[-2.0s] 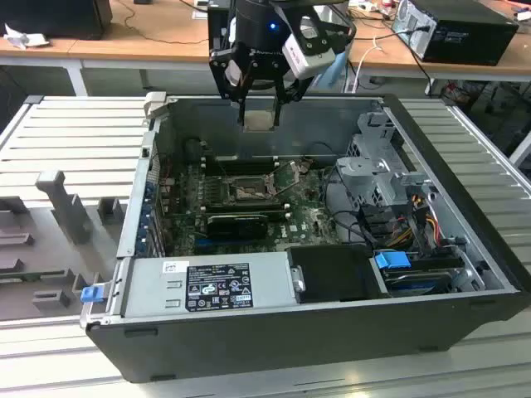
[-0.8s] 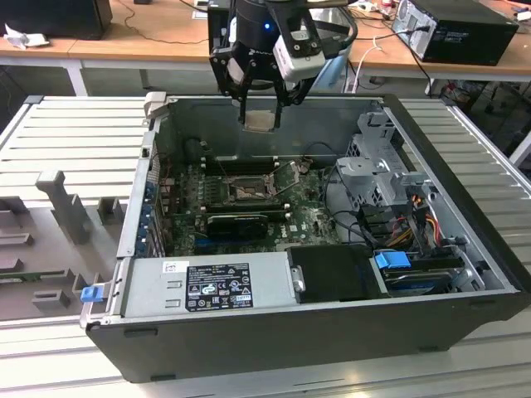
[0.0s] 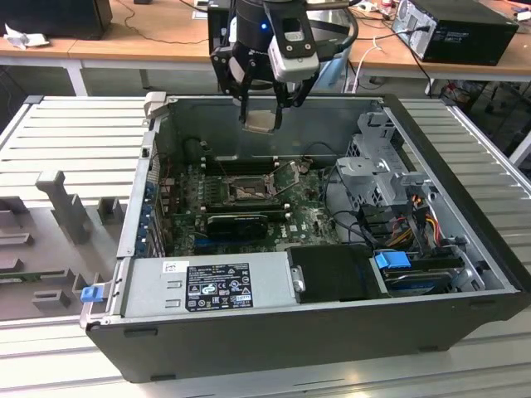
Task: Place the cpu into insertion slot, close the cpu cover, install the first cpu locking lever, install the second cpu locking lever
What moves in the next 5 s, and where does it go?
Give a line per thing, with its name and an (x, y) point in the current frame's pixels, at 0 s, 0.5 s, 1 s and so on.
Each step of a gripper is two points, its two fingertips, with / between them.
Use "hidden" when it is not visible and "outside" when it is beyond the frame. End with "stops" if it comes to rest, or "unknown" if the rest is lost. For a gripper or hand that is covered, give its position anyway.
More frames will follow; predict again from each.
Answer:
gripper: (275, 128)/(247, 122) (275, 128)/(247, 122) (276, 128)/(248, 122) (276, 129)/(248, 122) (276, 129)/(249, 122) (276, 130)/(250, 121) (277, 130)/(251, 121) (277, 132)/(252, 121) (277, 133)/(255, 121) stops

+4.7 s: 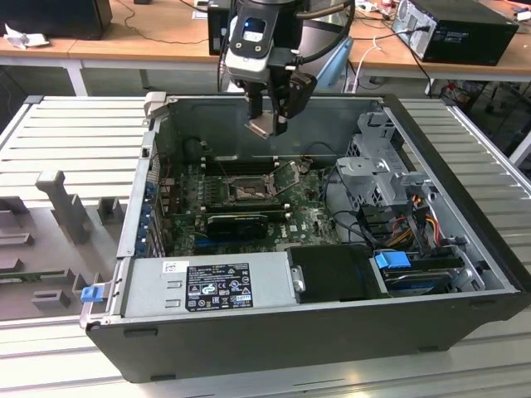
square silver CPU: (266, 125) (267, 126) (267, 127) (268, 128) (268, 129) (269, 131) (269, 136) (268, 142) (268, 147) (268, 152) (268, 156)
gripper: (277, 135)/(257, 121) (277, 136)/(259, 122) (277, 138)/(260, 122) (276, 139)/(262, 123) (276, 141)/(263, 124) (275, 142)/(264, 125) (274, 145)/(266, 127) (272, 152)/(267, 134) (271, 159)/(266, 141) (271, 164)/(266, 146) (270, 167)/(266, 149)

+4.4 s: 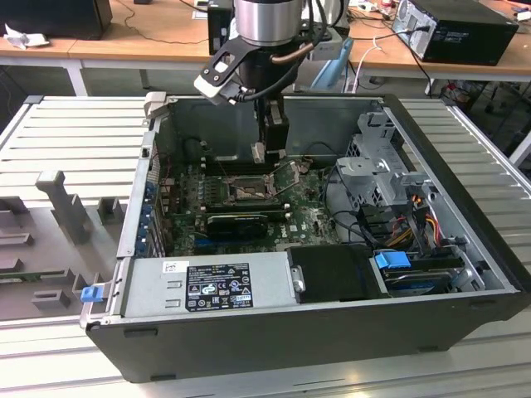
square silver CPU: (268, 152) (268, 155) (267, 158) (267, 162) (266, 165) (265, 169) (263, 173) (256, 174) (252, 176) (251, 178) (250, 180)
gripper: (271, 163)/(266, 145) (271, 166)/(266, 148) (270, 169)/(266, 152) (270, 172)/(265, 154) (269, 177)/(265, 159) (268, 180)/(265, 162) (265, 184)/(262, 166) (257, 186)/(254, 168) (252, 186)/(250, 168) (252, 188)/(249, 171) (251, 192)/(249, 175)

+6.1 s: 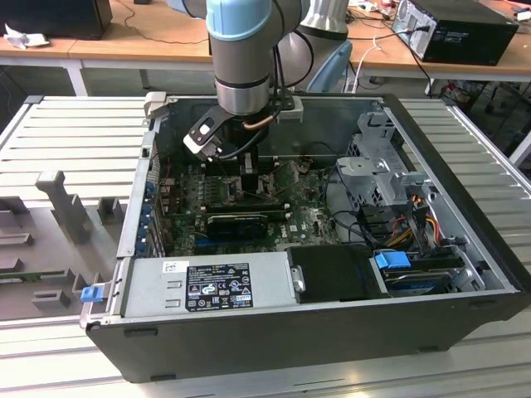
gripper: (250, 197)/(249, 181) (250, 198)/(249, 182) (250, 199)/(249, 182) (250, 199)/(249, 183) (250, 200)/(248, 181) (250, 200)/(248, 180) (250, 196)/(249, 177) (250, 190)/(249, 183) (250, 185)/(250, 185) stops

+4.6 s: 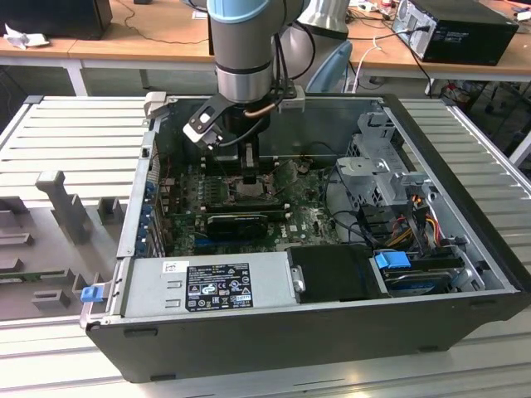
gripper: (250, 184)/(250, 184) (250, 184)/(250, 183) (258, 183)/(258, 183) (262, 182)/(262, 182) (266, 169)/(266, 169) (283, 168)/(283, 167) (288, 168)/(288, 168) (296, 168)/(296, 168) (305, 168)/(305, 168) (306, 172)/(306, 172) (302, 173)/(302, 173)

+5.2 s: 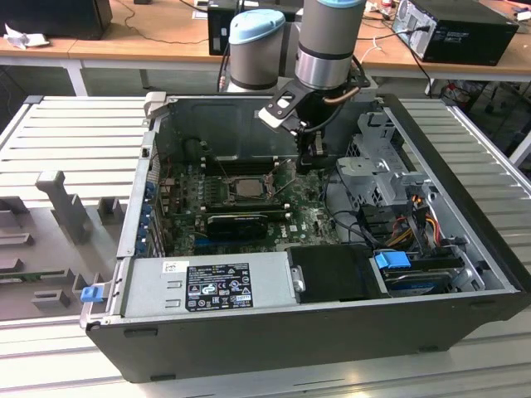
gripper: (302, 173)/(302, 173) (300, 173)/(300, 173) (299, 173)/(299, 173) (298, 173)/(298, 173) (297, 173)/(297, 173) (297, 173)/(297, 173) (296, 173)/(296, 173) (293, 173)/(293, 173) (291, 173)/(291, 173) (290, 173)/(290, 173) (287, 173)/(287, 173)

